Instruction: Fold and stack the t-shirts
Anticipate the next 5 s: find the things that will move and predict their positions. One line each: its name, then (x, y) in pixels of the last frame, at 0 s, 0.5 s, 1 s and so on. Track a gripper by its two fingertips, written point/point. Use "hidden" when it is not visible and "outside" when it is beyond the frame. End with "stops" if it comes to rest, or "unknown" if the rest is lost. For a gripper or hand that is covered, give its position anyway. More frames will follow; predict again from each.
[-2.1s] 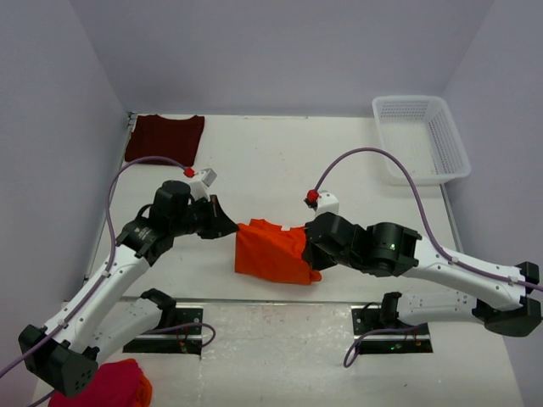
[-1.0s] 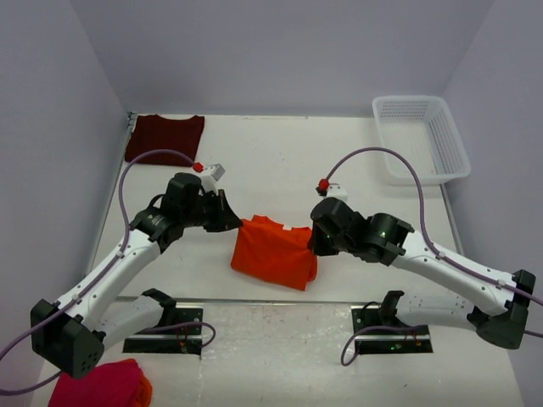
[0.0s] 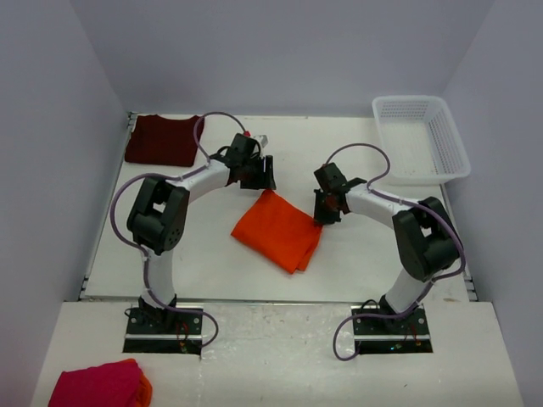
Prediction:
robot's left gripper: (260, 187)/(275, 188) (239, 167)/(262, 168) (269, 190)/(269, 190) (271, 201)/(271, 201) (258, 209)/(258, 209) (244, 221)/(244, 221) (255, 202)/(255, 202) (272, 234)/(272, 234) (265, 254)/(265, 254) (261, 252)/(261, 252) (246, 208)/(259, 209)
robot's right gripper: (316, 224)/(317, 224) (317, 210)/(334, 212) (309, 211)/(309, 211) (310, 226)/(310, 226) (314, 224)/(314, 224) (309, 203)/(309, 203) (297, 209)/(297, 209) (282, 248)/(282, 248) (282, 258)/(282, 258) (279, 259)/(279, 259) (263, 215)/(268, 214)

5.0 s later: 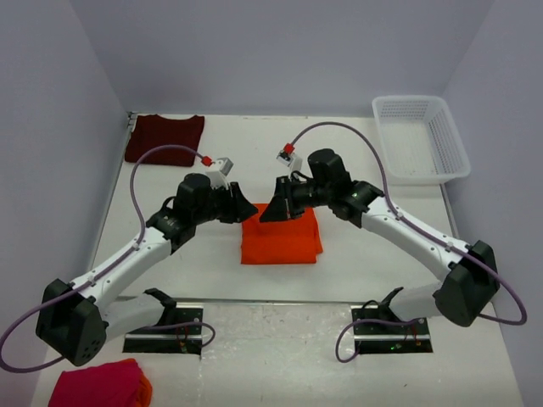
orange t-shirt: (280, 233) (280, 233) (280, 233) (281, 233) (289, 233) (294, 226) (268, 201) (241, 165) (214, 140) (194, 138) (187, 133)
robot's left gripper: (249, 210)/(257, 210) (229, 232)/(248, 227) (237, 239)/(253, 233) (240, 237)/(255, 231) (264, 239)/(276, 236) (278, 238)/(278, 238) (242, 194)/(242, 194) (218, 155)/(218, 155) (201, 127)/(201, 127) (184, 119)/(184, 119) (173, 114)/(173, 114)
robot's right gripper: (261, 220)/(262, 219) (296, 221)/(309, 218) (313, 225)/(326, 221) (315, 227)/(328, 223) (318, 227)/(330, 223) (319, 235)/(332, 231) (314, 237)/(326, 233) (311, 242)/(322, 237) stops

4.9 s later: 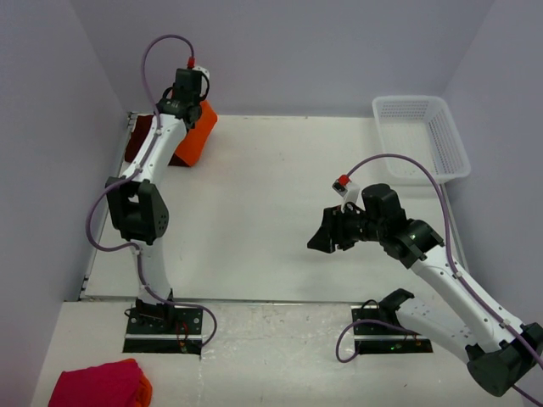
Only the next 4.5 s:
orange t-shirt: (188, 132) (183, 135) (177, 137) (169, 138) (166, 141) stops
robot's left gripper: (176, 114)/(176, 114) (172, 120)/(172, 120) (160, 123)/(160, 123) (146, 123)/(146, 123) (145, 131)/(145, 131) (137, 136)/(142, 137) (113, 125)/(135, 124) (144, 99)/(144, 99) (197, 132)/(197, 132) (193, 159)/(221, 157)
robot's right gripper: (309, 244)/(320, 239) (309, 244)/(320, 239) (309, 249)/(320, 245) (308, 252)/(320, 249) (307, 252)/(319, 249) (306, 253)/(318, 251) (304, 253)/(316, 250) (309, 247)/(309, 247) (312, 234)/(312, 234) (310, 220)/(329, 218)

